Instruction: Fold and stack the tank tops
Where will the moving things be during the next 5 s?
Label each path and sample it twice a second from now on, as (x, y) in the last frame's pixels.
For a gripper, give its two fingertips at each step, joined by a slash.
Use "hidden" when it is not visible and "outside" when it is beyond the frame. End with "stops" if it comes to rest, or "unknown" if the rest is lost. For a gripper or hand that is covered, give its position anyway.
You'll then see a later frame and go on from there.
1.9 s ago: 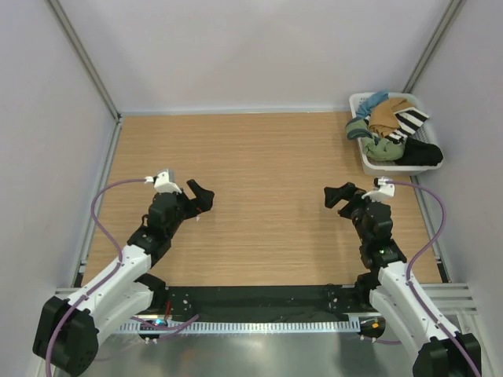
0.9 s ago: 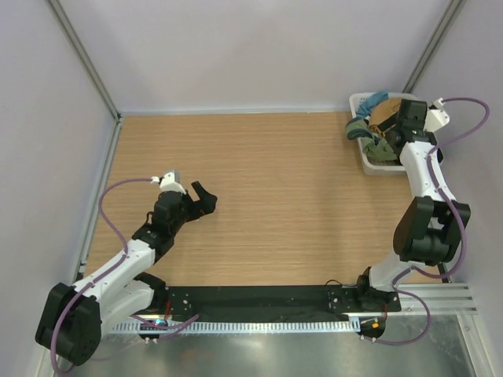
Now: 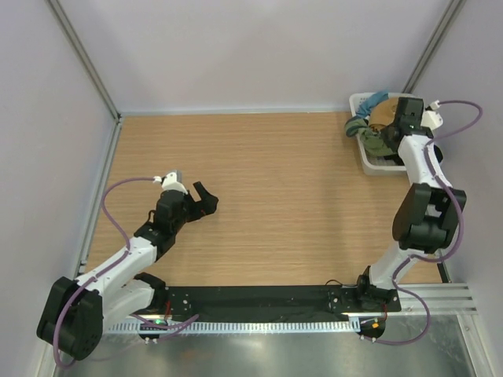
green tank top with navy trim: (371, 138) (338, 147) (304, 156) (277, 163) (277, 163) (276, 164) (270, 170) (244, 196) (230, 208) (224, 203) (217, 198)
robot's left gripper: (194, 205)/(216, 198) (194, 205)/(216, 198) (187, 200)/(210, 192) (191, 203)/(214, 195) (216, 183)/(239, 176) (244, 173)/(252, 169) (213, 161)/(213, 161) (169, 155)/(169, 154) (161, 178)/(161, 178) (154, 165)/(154, 164) (145, 151)/(145, 151)
robot's right gripper: (386, 138)/(386, 138) (370, 48)/(370, 48) (318, 65)/(318, 65) (311, 159)/(328, 169) (297, 180)/(317, 185) (305, 185)/(311, 186) (306, 182)/(306, 182) (294, 160)/(311, 162) (283, 200)/(303, 200) (295, 219)/(319, 220) (288, 219)/(309, 221)

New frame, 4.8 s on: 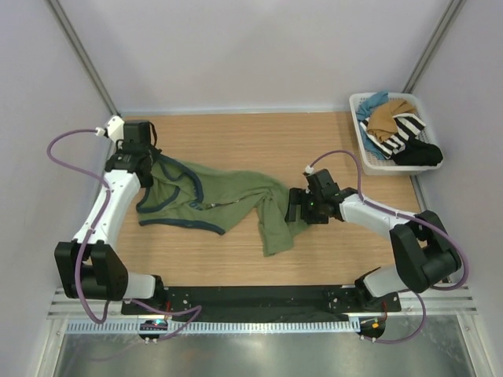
green tank top with navy trim: (218, 199) (217, 197) (216, 196) (217, 195) (225, 184) (236, 174) (224, 181) (229, 203) (256, 207) (251, 196) (251, 196)
robot's left gripper: (149, 154)/(149, 154) (144, 146)/(145, 146) (147, 145)/(147, 145) (148, 144)/(148, 143) (145, 143)/(145, 143) (134, 138)/(134, 137) (94, 144)/(95, 144) (94, 152)/(95, 151) (153, 169)/(153, 169) (151, 156)/(162, 134) (163, 201)/(178, 181)
robot's right gripper: (287, 219)/(308, 221) (294, 212)/(315, 216) (307, 214)/(318, 218) (309, 217)/(309, 217) (330, 165)/(330, 165) (339, 163)/(339, 163) (363, 140)/(363, 140) (381, 138)/(381, 138) (331, 156)/(331, 156) (327, 138)/(343, 150) (341, 181)/(356, 192)

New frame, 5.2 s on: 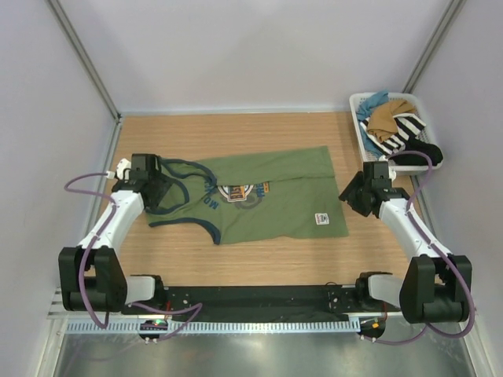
robot's left gripper: (158, 201)/(169, 185) (149, 185)/(155, 175) (154, 170)/(158, 161) (153, 163)/(153, 163) (143, 168)/(149, 157) (135, 176)/(147, 154) (140, 218)/(149, 197) (138, 231)/(142, 216) (138, 215)/(140, 207) (143, 227)/(146, 212) (149, 212)/(150, 206)
robot's right gripper: (341, 198)/(353, 207) (336, 211)/(346, 220) (334, 214)/(344, 222) (339, 212)/(342, 214) (343, 217)/(351, 224) (342, 212)/(352, 221) (341, 218)/(350, 225) (340, 223)/(348, 230) (338, 226)/(345, 231) (339, 231)/(341, 232) (339, 231)/(341, 232)

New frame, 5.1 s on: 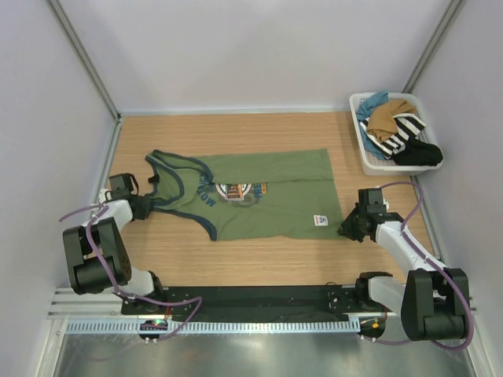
green tank top with navy trim: (248, 194) (246, 195) (244, 196) (244, 196) (244, 196) (244, 196) (244, 196) (244, 192) (243, 188) (240, 184) (237, 181)
robot's left gripper: (150, 210)/(150, 207) (139, 220)/(139, 220) (134, 227)/(138, 210) (162, 225)/(170, 209) (197, 245)/(208, 234) (201, 245)/(209, 235) (208, 238)/(208, 238) (206, 235)/(206, 234) (205, 213)/(205, 213) (204, 191)/(204, 191) (206, 179)/(206, 179)
robot's right gripper: (339, 231)/(341, 232) (340, 233)/(342, 234) (339, 227)/(348, 234) (335, 234)/(346, 243) (337, 239)/(343, 244) (339, 239)/(339, 239) (340, 237)/(340, 237) (342, 224)/(342, 224) (341, 208)/(341, 208) (338, 182)/(338, 182) (337, 168)/(337, 168)

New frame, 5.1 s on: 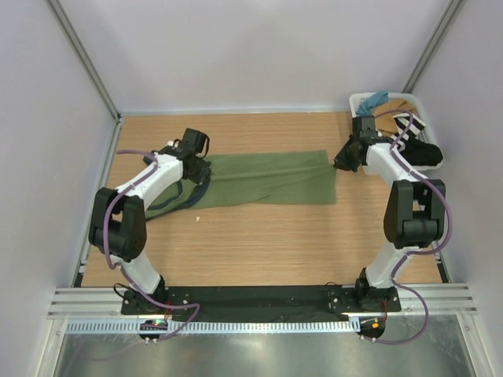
robot's left gripper: (207, 177)/(207, 177) (205, 170)/(205, 170) (207, 165)/(208, 163) (181, 173)/(192, 157) (148, 212)/(155, 195) (146, 223)/(150, 206) (148, 220)/(150, 206) (146, 209)/(146, 209) (139, 196)/(139, 196) (138, 195)/(138, 195) (139, 184)/(139, 184)
robot's right gripper: (337, 166)/(337, 166) (335, 164)/(335, 164) (329, 159)/(335, 164) (331, 166)/(341, 173) (326, 194)/(337, 203) (330, 197)/(331, 198) (330, 197)/(331, 197) (331, 197)/(331, 197) (332, 198)/(333, 198) (333, 202)/(333, 202) (329, 218)/(330, 218)

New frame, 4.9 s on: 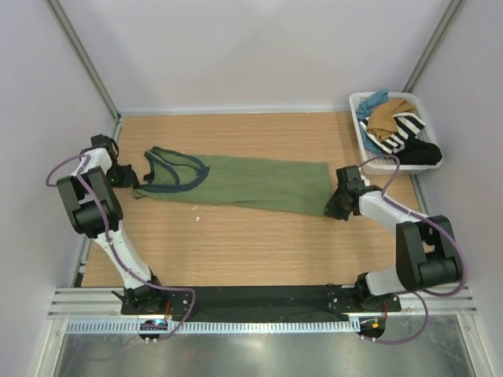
green tank top with navy trim: (237, 183) (237, 185) (237, 186) (237, 185) (238, 185) (242, 185) (250, 189) (257, 193) stops
robot's left gripper: (138, 187)/(138, 186) (136, 175)/(137, 162) (137, 191)/(142, 172) (148, 203)/(156, 184) (167, 205)/(171, 197) (171, 186)/(174, 180) (204, 140)/(208, 134) (210, 151)/(222, 137) (200, 175)/(214, 161) (209, 193)/(222, 181) (209, 197)/(224, 185)
robot's right gripper: (328, 214)/(328, 214) (327, 213)/(340, 224) (322, 189)/(334, 196) (319, 193)/(326, 197) (322, 193)/(322, 193) (320, 203)/(320, 203) (283, 243)/(289, 246) (275, 215)/(289, 217) (278, 181)/(289, 184) (266, 154)/(277, 158) (277, 155)/(277, 155)

